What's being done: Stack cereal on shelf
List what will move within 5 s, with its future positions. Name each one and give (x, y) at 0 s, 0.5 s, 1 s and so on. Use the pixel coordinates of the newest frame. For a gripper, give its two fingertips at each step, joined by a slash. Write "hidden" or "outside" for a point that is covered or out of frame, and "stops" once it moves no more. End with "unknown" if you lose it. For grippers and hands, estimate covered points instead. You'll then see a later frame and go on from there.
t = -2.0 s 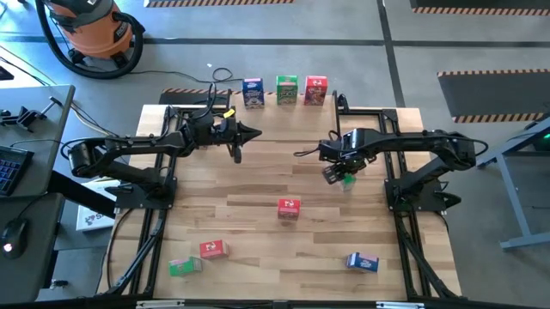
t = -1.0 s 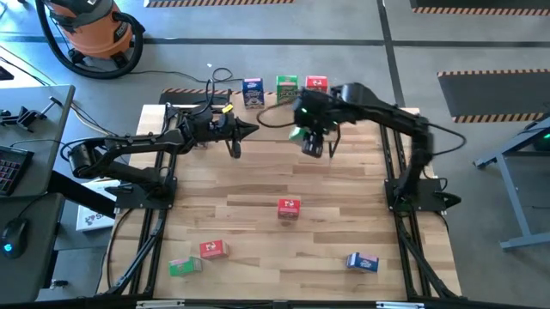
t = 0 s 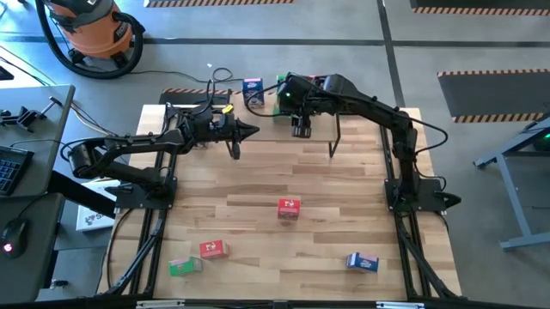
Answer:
robot's left gripper: (259, 129)/(259, 129) (259, 129)/(259, 129) (259, 127)/(259, 127) (271, 116)/(271, 116) (275, 114)/(275, 114) (274, 115)/(274, 115) (274, 120)/(274, 120) (278, 124)/(278, 124) (279, 125)/(279, 125) (277, 121)/(277, 121) (276, 119)/(276, 119)
robot's right gripper: (295, 119)/(296, 104) (304, 108)/(306, 96) (290, 126)/(290, 125) (287, 121)/(287, 121) (286, 120)/(286, 120) (290, 120)/(290, 120) (294, 114)/(294, 114) (299, 116)/(299, 116) stops

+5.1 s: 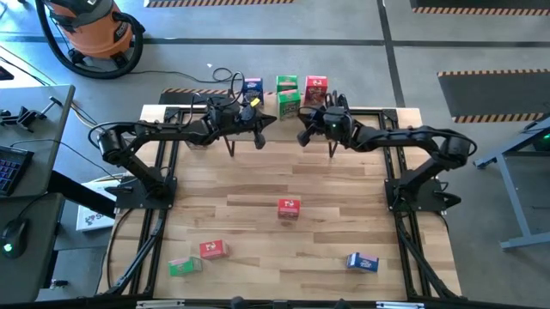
robot's left gripper: (276, 119)/(276, 119) (278, 119)/(278, 119) (274, 124)/(274, 124) (269, 125)/(269, 125) (269, 125)/(269, 125) (266, 130)/(266, 130) (267, 132)/(267, 132) (266, 130)/(266, 130) (270, 118)/(270, 118) (274, 111)/(274, 111) (274, 119)/(274, 119)
robot's right gripper: (298, 115)/(298, 115) (295, 118)/(295, 118) (284, 118)/(284, 118) (277, 115)/(277, 115) (278, 113)/(278, 113) (301, 124)/(301, 124) (299, 105)/(299, 105) (299, 104)/(299, 104) (288, 116)/(288, 116) (289, 112)/(289, 112) (293, 117)/(293, 117)

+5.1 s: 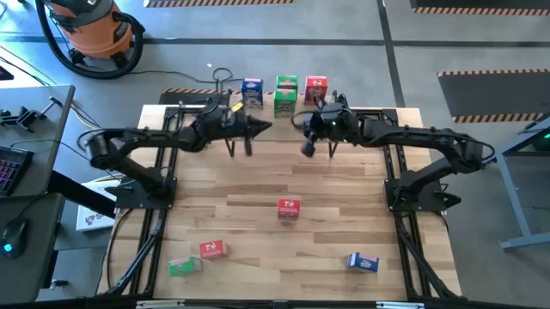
red carton: (289, 210) (289, 210) (289, 210) (289, 210) (289, 210) (289, 210) (289, 210) (289, 210) (289, 210) (293, 197) (299, 179)
robot's left gripper: (271, 125)/(271, 125) (261, 128)/(261, 128) stops
robot's right gripper: (294, 129)/(294, 129) (290, 187)/(292, 176) (287, 208)/(290, 192) (288, 216)/(291, 199) (290, 216)/(292, 202) (291, 215)/(293, 202) (290, 214)/(291, 202) (288, 212)/(290, 198) (289, 216)/(291, 202) (291, 212)/(291, 203) (307, 181)/(307, 172)

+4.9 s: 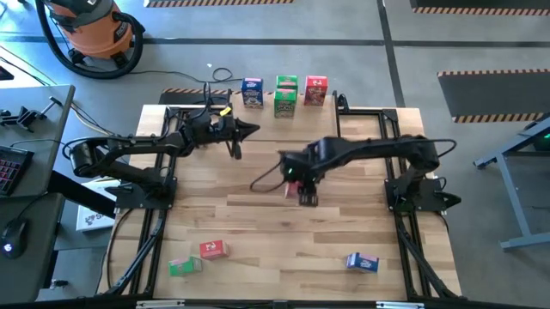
red carton: (296, 187) (309, 150) (318, 121) (320, 110) (320, 107) (320, 106) (318, 106) stops
robot's left gripper: (260, 127)/(260, 127) (259, 127)/(259, 127) (259, 127)/(259, 127) (259, 127)/(259, 127) (259, 127)/(259, 127) (259, 127)/(259, 127) (259, 128)/(259, 128) (244, 119)/(244, 119) (204, 123)/(204, 123) (201, 125)/(201, 125) (198, 119)/(198, 120)
robot's right gripper: (302, 190)/(302, 181) (319, 149)/(319, 139) (325, 128)/(326, 118) (325, 117)/(327, 105) (324, 105)/(326, 91) (339, 121)/(342, 114) (328, 115)/(328, 114) (334, 112)/(334, 112) (332, 130)/(332, 130) (331, 138)/(331, 138) (330, 138)/(330, 138)

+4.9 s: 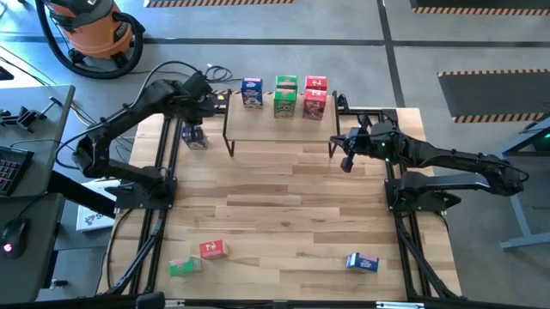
robot's left gripper: (198, 119)/(199, 120) (197, 119)/(199, 125) (202, 120)/(204, 128) (202, 124)/(203, 132) (199, 127)/(200, 136) (191, 129)/(191, 138) (192, 129)/(193, 137) (192, 130)/(192, 136) (190, 127)/(191, 135) stops

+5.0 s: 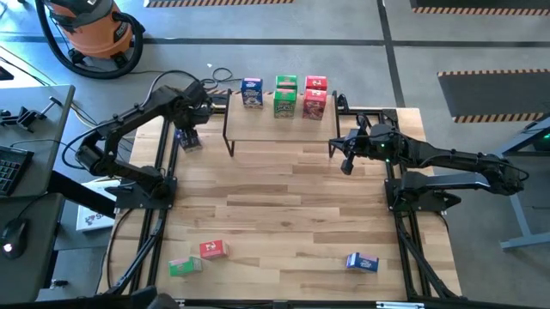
robot's left gripper: (188, 125)/(190, 136) (189, 125)/(192, 135) (188, 125)/(192, 134) (185, 122)/(190, 133) (185, 124)/(189, 135) (183, 130)/(187, 140) (186, 129)/(190, 138) (190, 137)/(190, 139) stops

